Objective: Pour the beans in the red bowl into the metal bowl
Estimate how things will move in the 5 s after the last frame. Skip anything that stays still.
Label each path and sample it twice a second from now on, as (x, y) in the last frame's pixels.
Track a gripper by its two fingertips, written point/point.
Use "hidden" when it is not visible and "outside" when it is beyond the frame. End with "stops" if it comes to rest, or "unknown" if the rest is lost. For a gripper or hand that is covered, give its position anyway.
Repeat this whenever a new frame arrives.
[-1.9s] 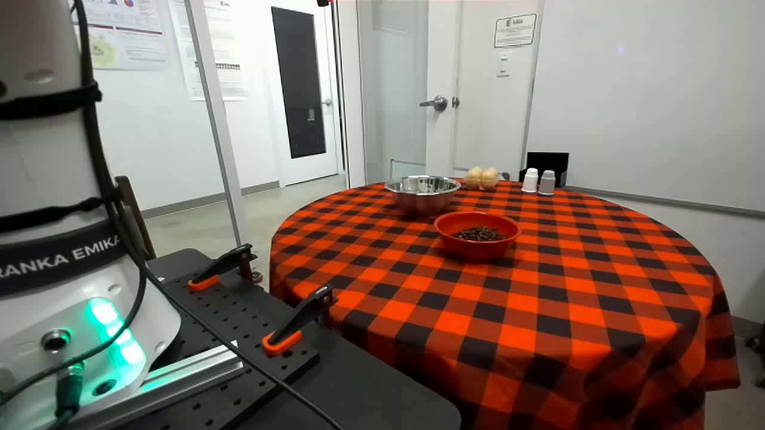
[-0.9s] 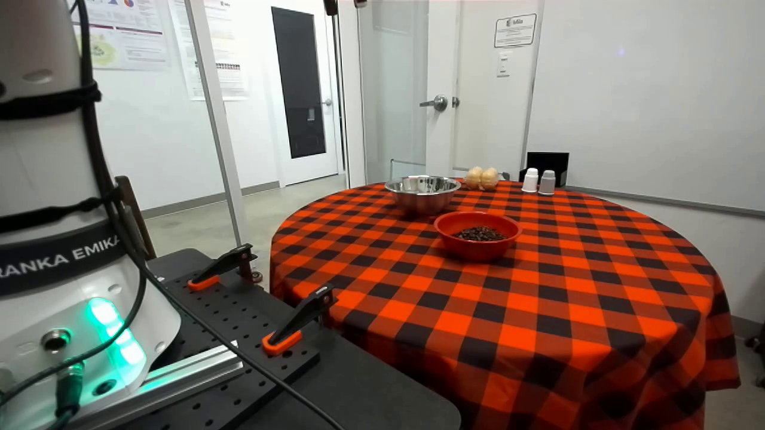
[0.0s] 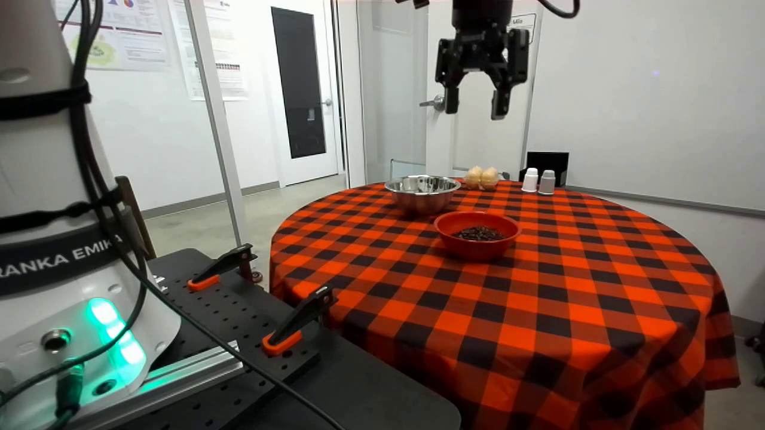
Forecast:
red bowl: (477, 235) (477, 235) (477, 235) (477, 235) (477, 235) (480, 236) (485, 237) (489, 238) (494, 239) stops
dark beans: (478, 235) (478, 235) (478, 235) (478, 235) (478, 235) (481, 236) (486, 237) (490, 238) stops
gripper: (500, 122)/(456, 118) (503, 210)/(464, 190) (489, 253)/(454, 229) (506, 264)/(475, 242) (524, 276)/(494, 254) (530, 280)/(500, 258) (543, 274)/(512, 252) (552, 270)/(520, 248) (549, 277)/(516, 255) (535, 278)/(519, 267) (517, 269)/(517, 269)

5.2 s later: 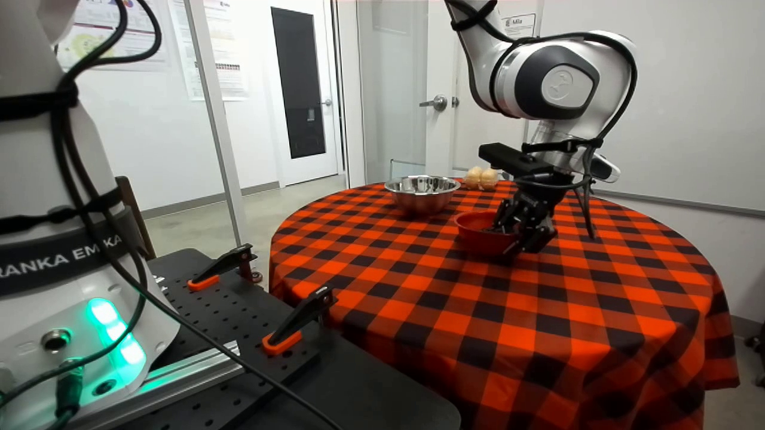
red bowl: (494, 233) (485, 218) (483, 231) (483, 232) (479, 229) (474, 226) (476, 204) (479, 182) (478, 162) (461, 152) (441, 157)
dark beans: (494, 235) (486, 219) (482, 231) (482, 231) hidden hidden hidden hidden hidden hidden hidden
gripper: (507, 260)/(507, 260) (496, 245)/(496, 245) (506, 251)/(497, 242) (511, 255)/(495, 238) (494, 257)/(491, 254) (494, 251)/(491, 248) (503, 213)/(500, 211) (504, 192)/(501, 190) (508, 161)/(505, 159) (487, 151)/(483, 150) (460, 154)/(456, 154)

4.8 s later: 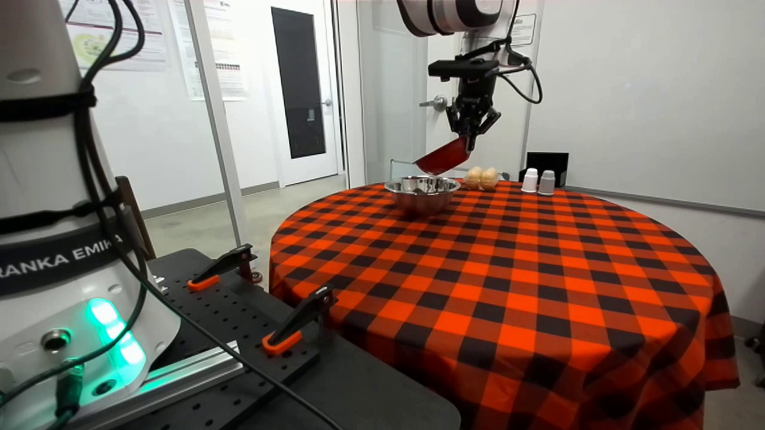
red bowl: (443, 156) (437, 157) (444, 156) (448, 156) (447, 156) (445, 158) (440, 159) (442, 153) (444, 145) (443, 137) (441, 135)
gripper: (468, 154)/(464, 153) (457, 152)/(453, 152) (464, 146)/(460, 147) (474, 139)/(471, 141) (466, 141)/(463, 143) (463, 136)/(460, 139) (455, 139)/(452, 142) (456, 132)/(454, 134) (458, 121)/(456, 124) (459, 110)/(457, 113) (456, 109)/(454, 113)

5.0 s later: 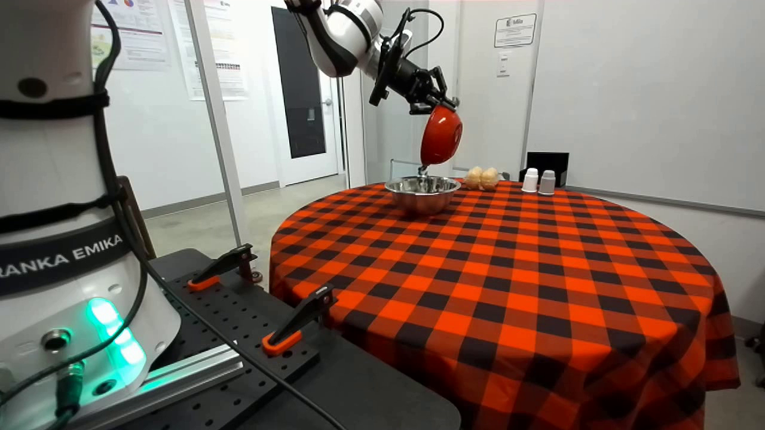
red bowl: (441, 135) (440, 144) (438, 157) (440, 154) (445, 144) (457, 139) (484, 147) (512, 163) (524, 185) (535, 208) (545, 226)
gripper: (456, 109)/(454, 113) (455, 118)/(453, 122) (455, 135)/(452, 138) (460, 135)/(457, 137) (469, 127)/(466, 129) (481, 130)/(478, 131) (502, 146)/(500, 146) (520, 170)/(519, 168) (502, 207)/(501, 205) (518, 217)/(517, 215) (553, 236)/(552, 233)

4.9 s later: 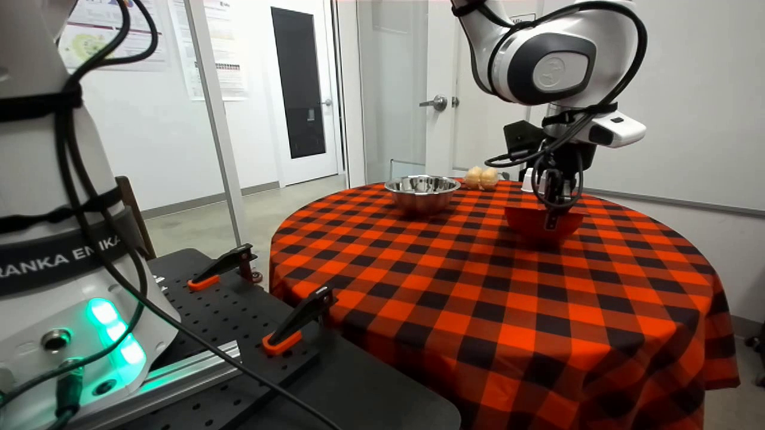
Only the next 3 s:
gripper: (549, 231)/(548, 228) (544, 242)/(542, 231) (531, 236)/(524, 213) (516, 236)/(501, 214) (500, 225)/(476, 206) (457, 152)/(423, 144) (444, 71)/(399, 73)

